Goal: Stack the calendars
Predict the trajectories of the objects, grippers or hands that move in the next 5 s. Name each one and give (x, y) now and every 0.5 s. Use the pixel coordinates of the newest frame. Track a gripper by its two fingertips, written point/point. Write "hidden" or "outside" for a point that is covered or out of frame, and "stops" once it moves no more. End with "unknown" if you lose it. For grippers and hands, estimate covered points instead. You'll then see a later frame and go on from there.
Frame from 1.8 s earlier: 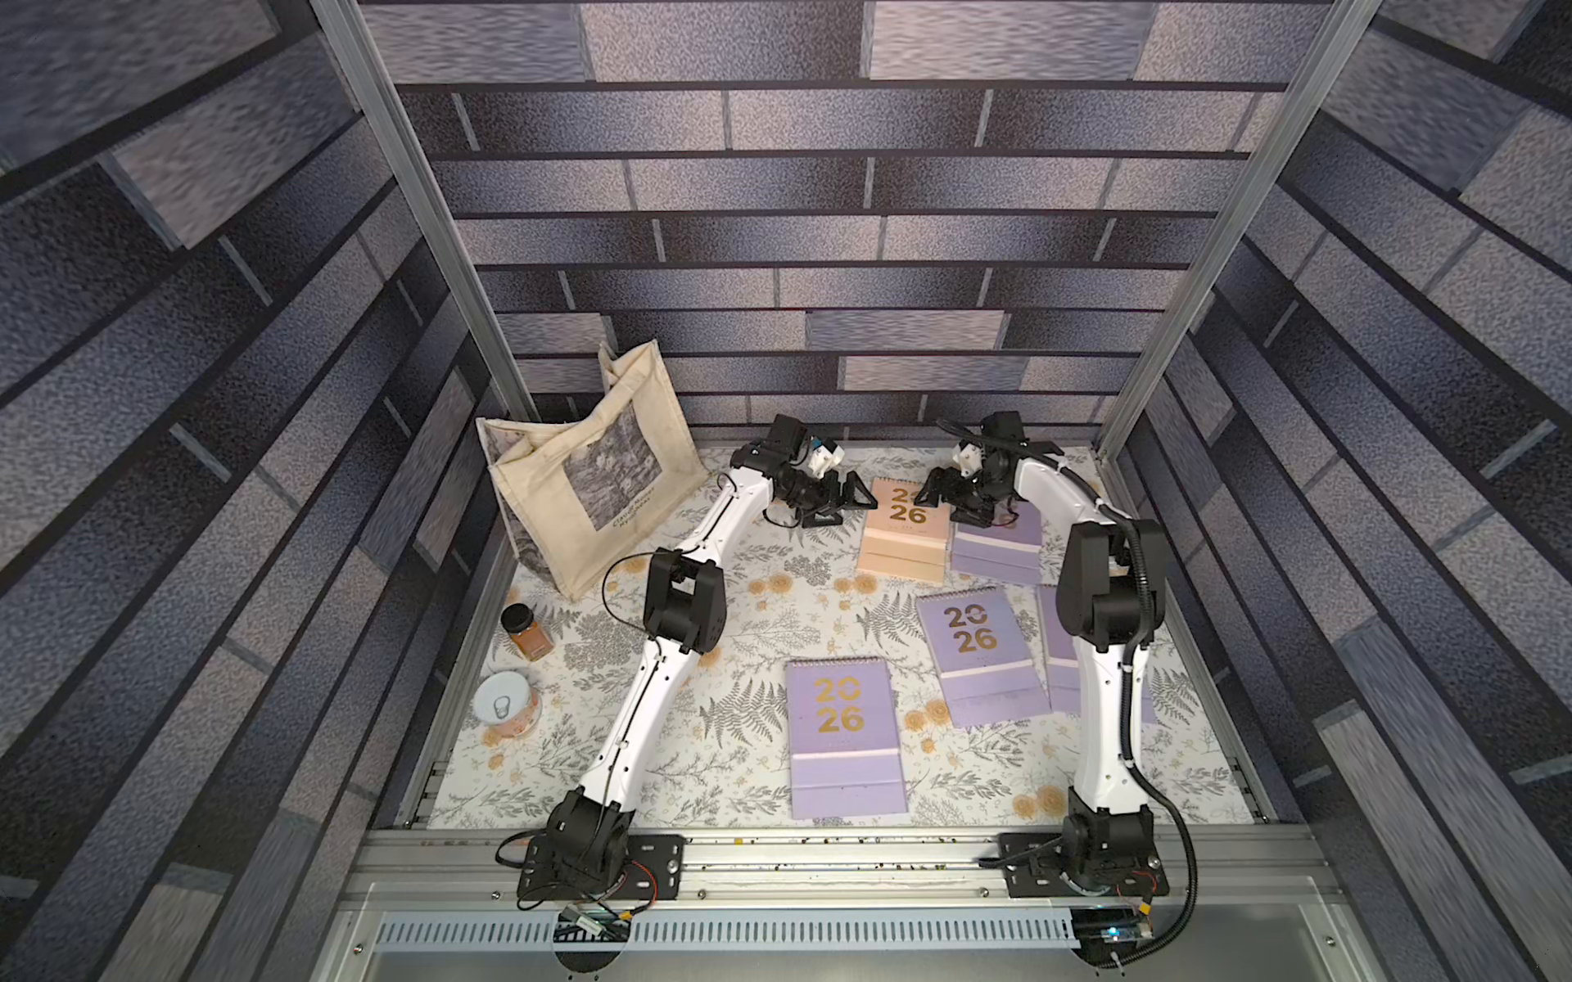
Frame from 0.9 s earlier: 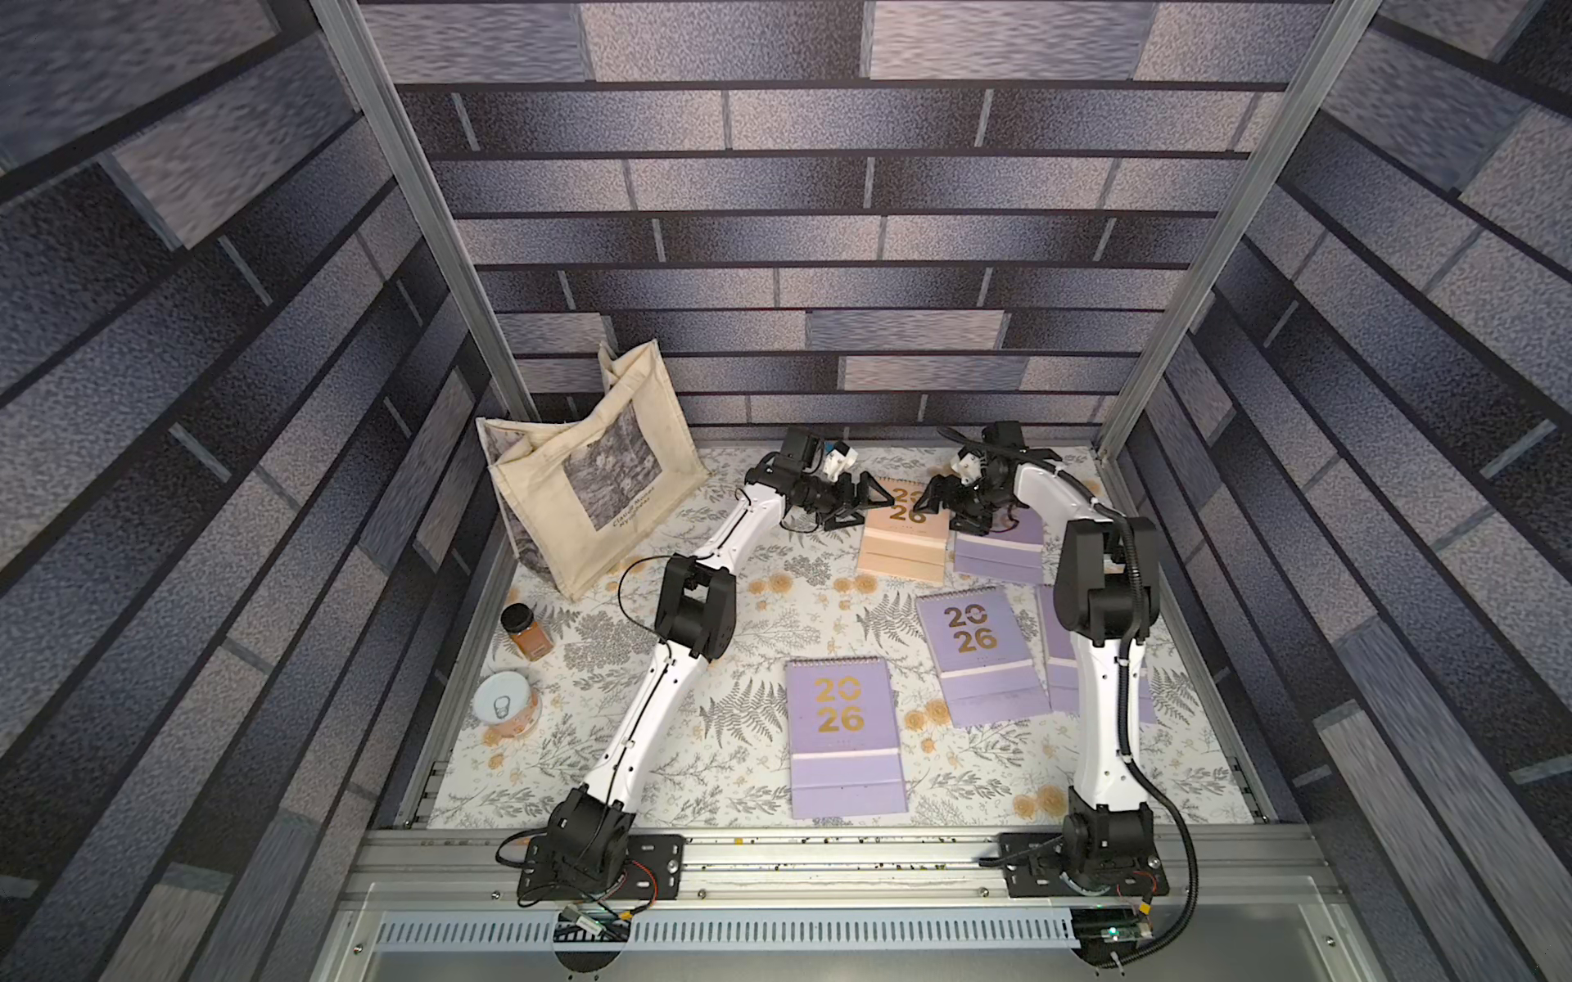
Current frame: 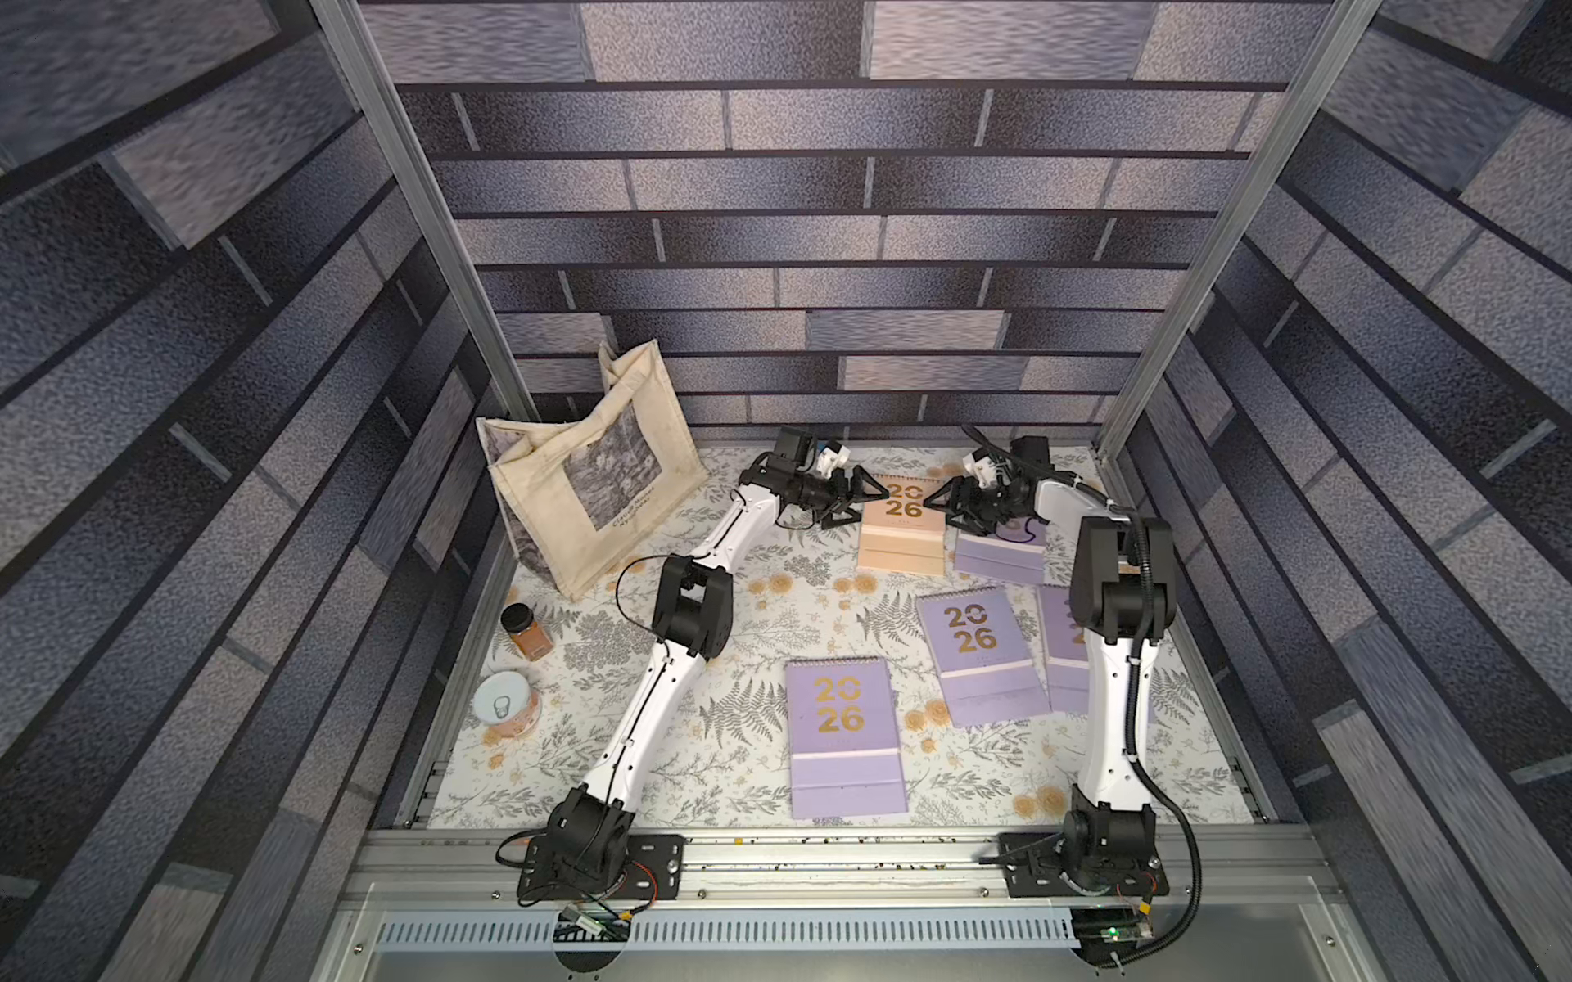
peach 2026 calendar: (904, 525) (897, 530) (897, 532) (901, 533) (905, 534) (908, 537) (911, 525) (922, 499) (898, 498) (868, 536) (857, 541)
robot's left gripper: (862, 518)/(889, 496) (858, 518)/(885, 496) (860, 519)/(885, 496) (858, 519)/(882, 495) (865, 524)/(890, 502) (868, 534)/(892, 511) (862, 536)/(885, 513) (831, 477)/(850, 456) (815, 521)/(840, 507) (813, 511)/(836, 502) (814, 512)/(825, 510)
robot's right gripper: (924, 503)/(941, 519) (924, 515)/(938, 528) (923, 517)/(939, 534) (918, 518)/(927, 536) (897, 520)/(905, 539) (908, 522)/(917, 543) (916, 528)/(918, 531) (924, 502)/(926, 504) (902, 499)/(902, 500) (874, 542)/(874, 542) (859, 543)/(859, 543)

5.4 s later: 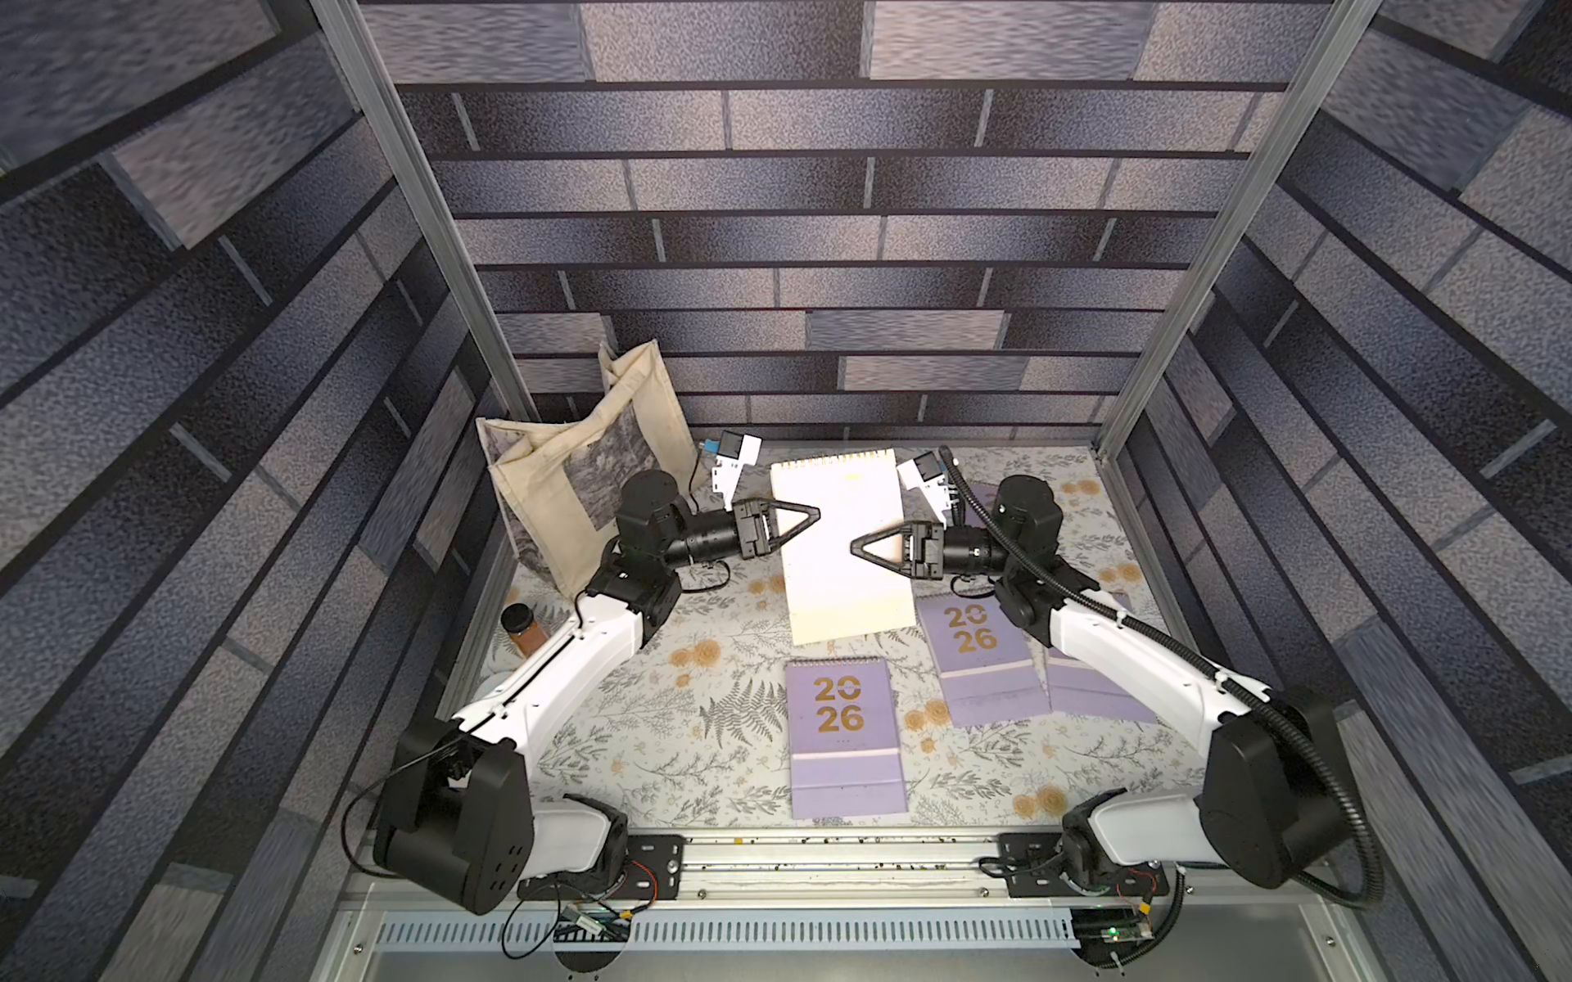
peach 2026 calendar: (842, 545) (833, 570) (840, 588) (846, 583) (846, 583) (846, 592) (850, 635) (851, 687) (845, 717) stops
robot's left gripper: (815, 513)/(816, 512) (810, 536)/(812, 536) (818, 552)/(820, 553) (823, 545)/(825, 546) (826, 543)/(830, 544) (781, 543)/(797, 534) (720, 535)/(740, 520) stops
robot's right gripper: (851, 547)/(851, 546) (887, 525)/(883, 520) (888, 536)/(878, 528) (871, 563)/(868, 561) (870, 560)/(868, 559) (868, 568)/(867, 568) (869, 612)/(869, 613) (866, 667)/(867, 669) (854, 688)/(856, 690) stops

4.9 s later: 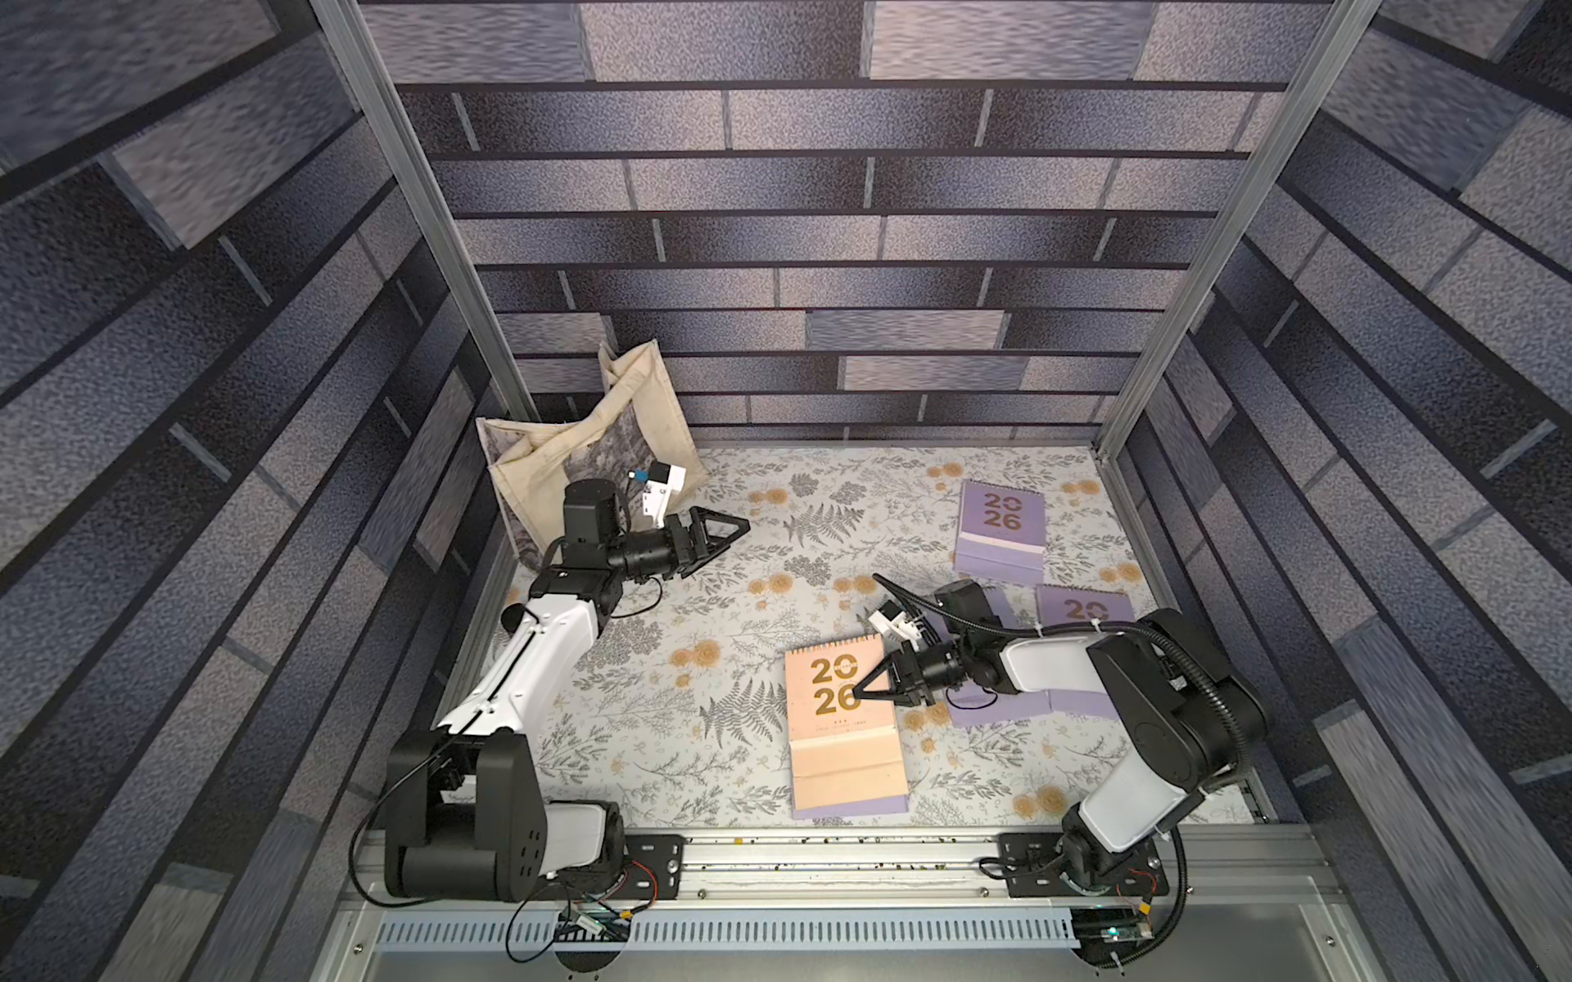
robot's left gripper: (729, 543)/(747, 526) (731, 545)/(750, 527) (732, 545)/(751, 528) (732, 545)/(751, 527) (732, 544)/(751, 527) (732, 544)/(751, 527) (733, 544)/(752, 527) (809, 522)/(838, 507) (886, 461)/(914, 445) (897, 504)/(925, 481) (889, 503)/(917, 479)
robot's right gripper: (854, 695)/(856, 696) (854, 696)/(861, 704) (857, 693)/(867, 702) (865, 697)/(877, 705) (874, 703)/(889, 709) (879, 700)/(894, 704) (890, 697)/(907, 701) (938, 596)/(961, 608) (1000, 520)/(1026, 540) (1023, 506)/(1048, 527) (1029, 508)/(1052, 528)

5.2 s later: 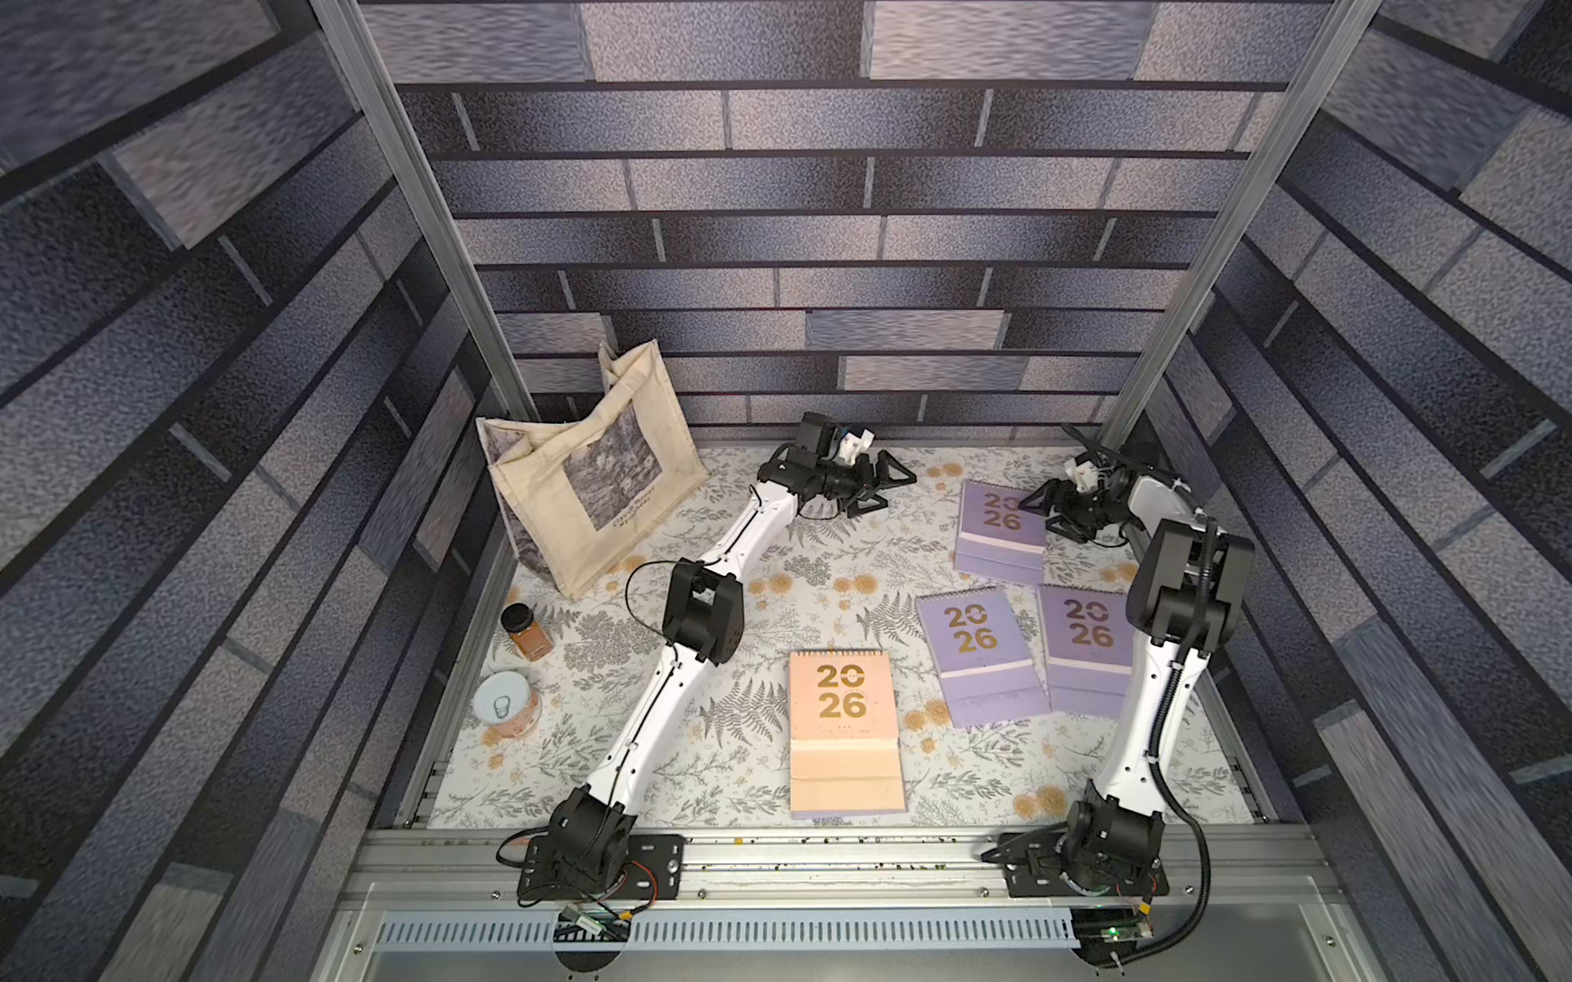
purple 2026 calendar: (1000, 530) (981, 530) (952, 538) (930, 542) (928, 541) (926, 535) (922, 529) (924, 518) (924, 499) (880, 554) (868, 562)
robot's left gripper: (888, 503)/(915, 479) (886, 501)/(914, 478) (874, 534)/(906, 510) (875, 538)/(910, 516) (881, 535)/(915, 509) (881, 534)/(913, 507) (877, 534)/(908, 506) (844, 488)/(867, 456) (839, 515)/(860, 491) (834, 533)/(853, 524) (834, 527)/(841, 523)
robot's right gripper: (1025, 506)/(1048, 525) (1001, 500)/(1020, 517) (969, 514)/(984, 530) (958, 523)/(971, 540) (946, 525)/(958, 541) (942, 525)/(950, 537) (942, 522)/(943, 524) (952, 501)/(953, 503) (950, 498)/(950, 500) (912, 550)/(912, 551) (896, 559)/(896, 560)

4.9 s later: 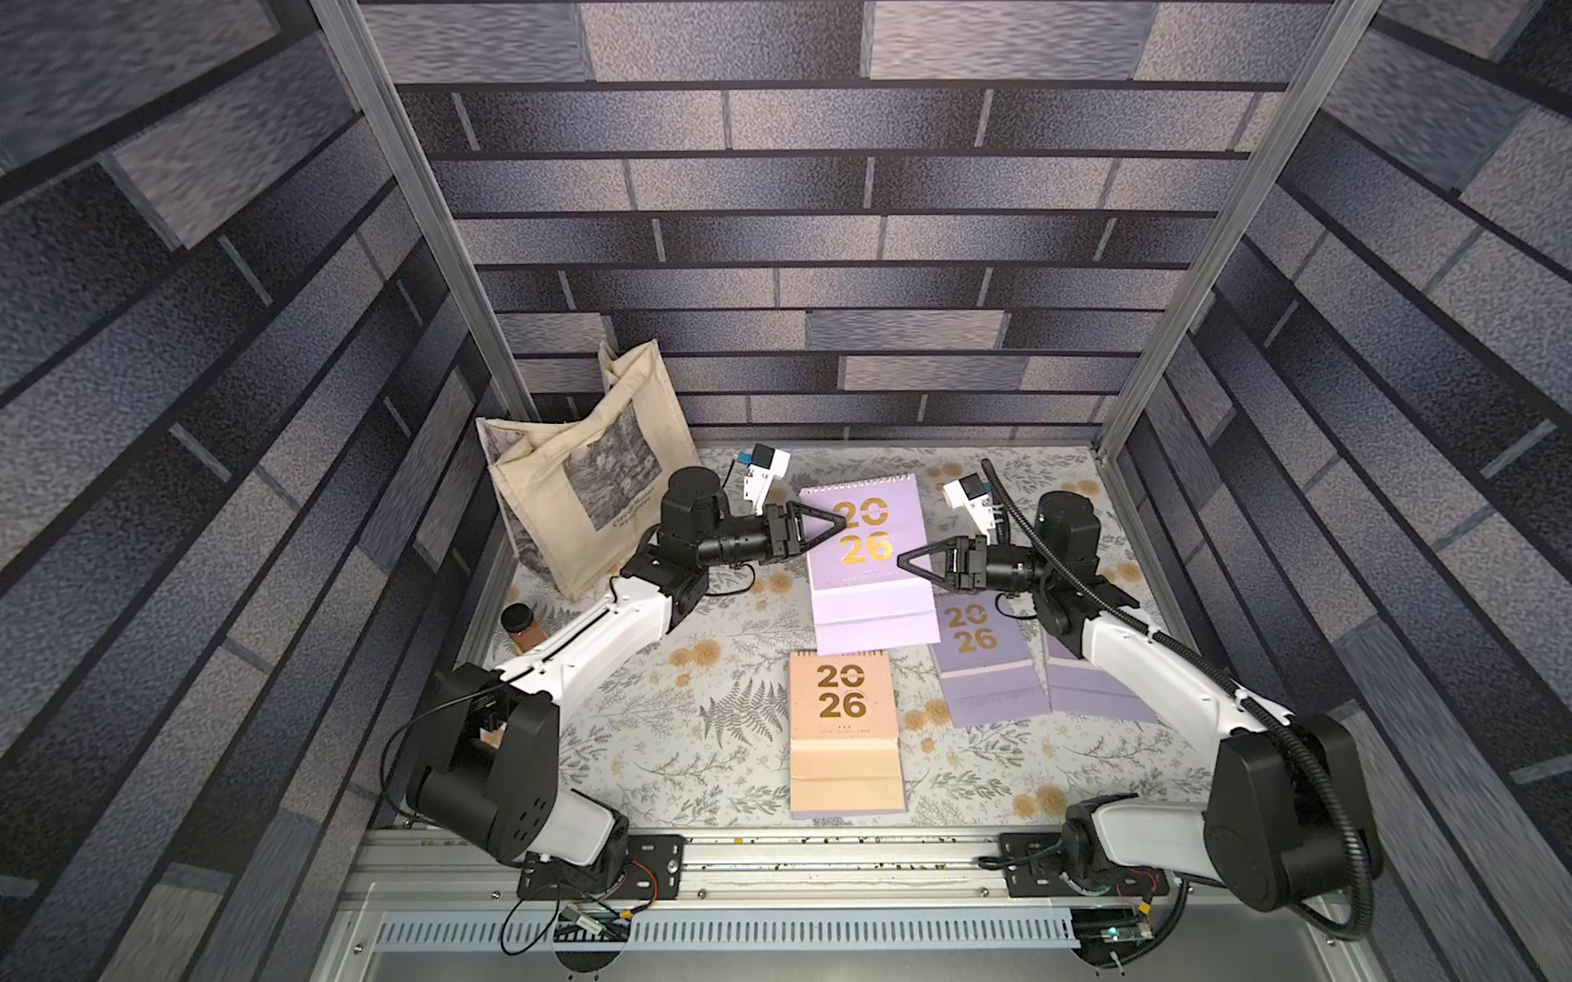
purple 2026 calendar: (869, 562) (859, 561) (845, 566) (845, 574) (852, 570) (857, 574) (855, 565) (862, 603) (863, 658) (859, 692) (854, 703)
robot's left gripper: (834, 531)/(845, 524) (827, 520)/(829, 518) (819, 529)/(820, 528) (818, 531)/(820, 531) (825, 528)/(826, 528) (829, 530)/(830, 530) (824, 523)/(829, 523) (756, 509)/(767, 502) (750, 516)/(761, 508) (758, 522)/(770, 513) (762, 524)/(773, 515)
robot's right gripper: (898, 561)/(898, 562) (888, 560)/(887, 563) (905, 542)/(899, 539) (909, 550)/(898, 544) (895, 553)/(886, 547) (878, 548)/(875, 545) (873, 541)/(871, 540) (875, 572)/(875, 572) (880, 640)/(880, 642) (869, 677)/(870, 679) (858, 684)/(860, 686)

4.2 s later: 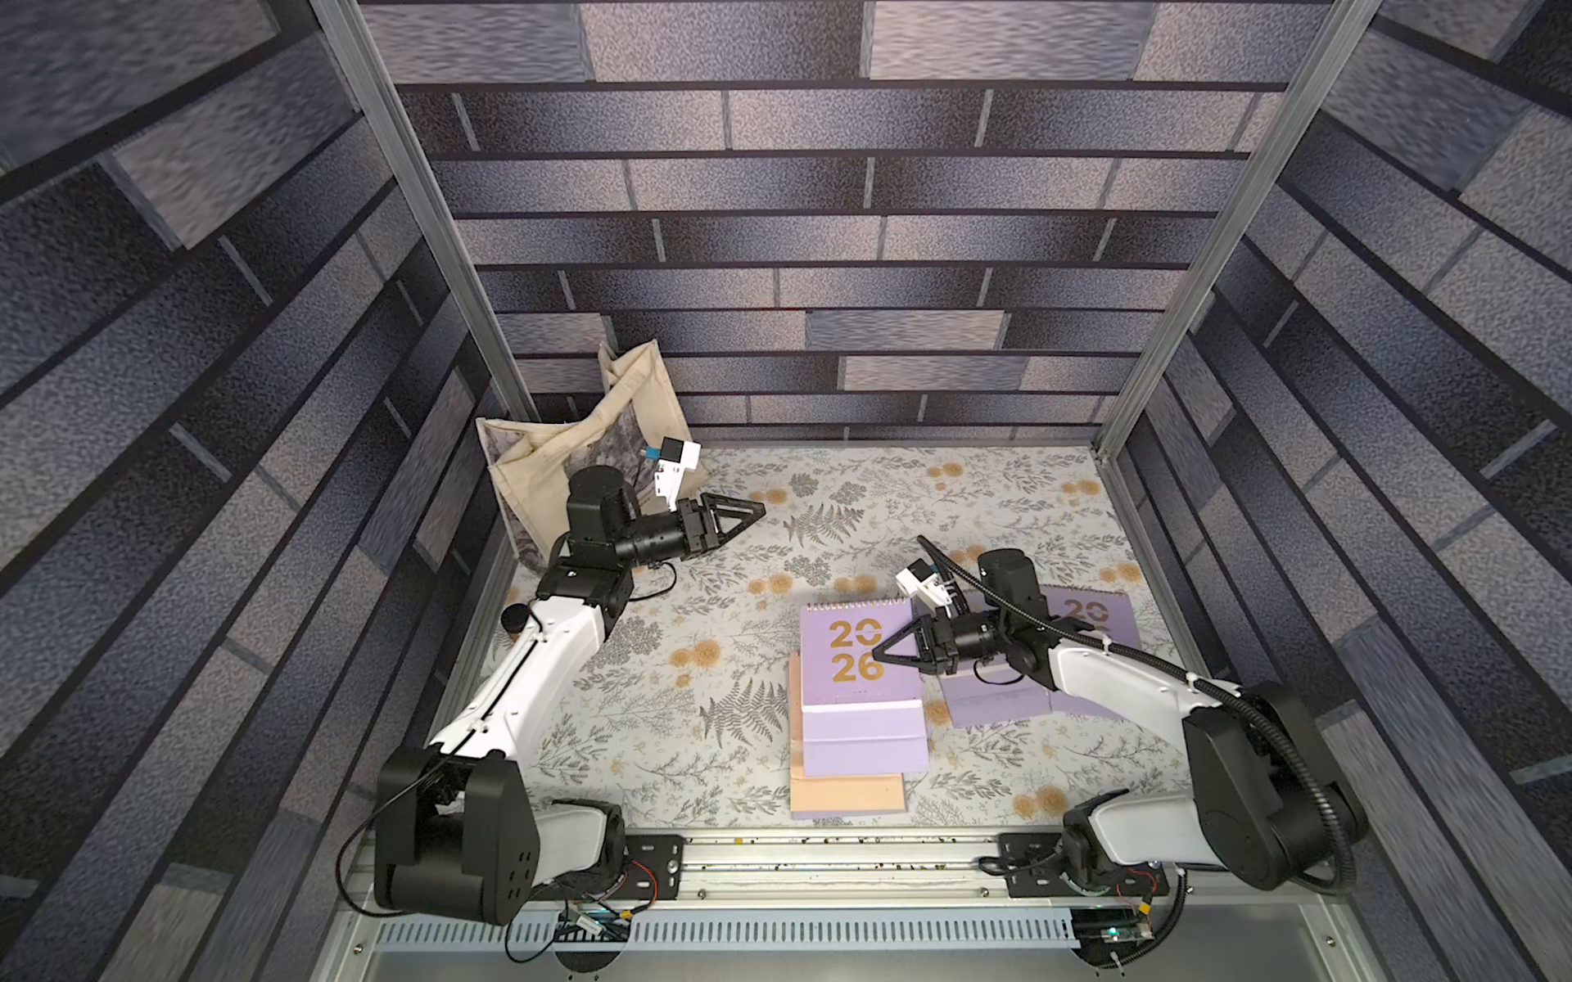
purple 2026 calendar: (862, 685) (857, 696) (852, 708) (847, 717) stops
robot's right gripper: (873, 655)/(874, 657) (864, 682)/(866, 684) (858, 683)/(860, 686) (856, 689)/(858, 691) (854, 690)/(858, 694) (855, 687)/(864, 695) (864, 690)/(876, 698) (870, 691)/(883, 698) (874, 688)/(889, 694) (879, 687)/(899, 694) (892, 658)/(922, 667)

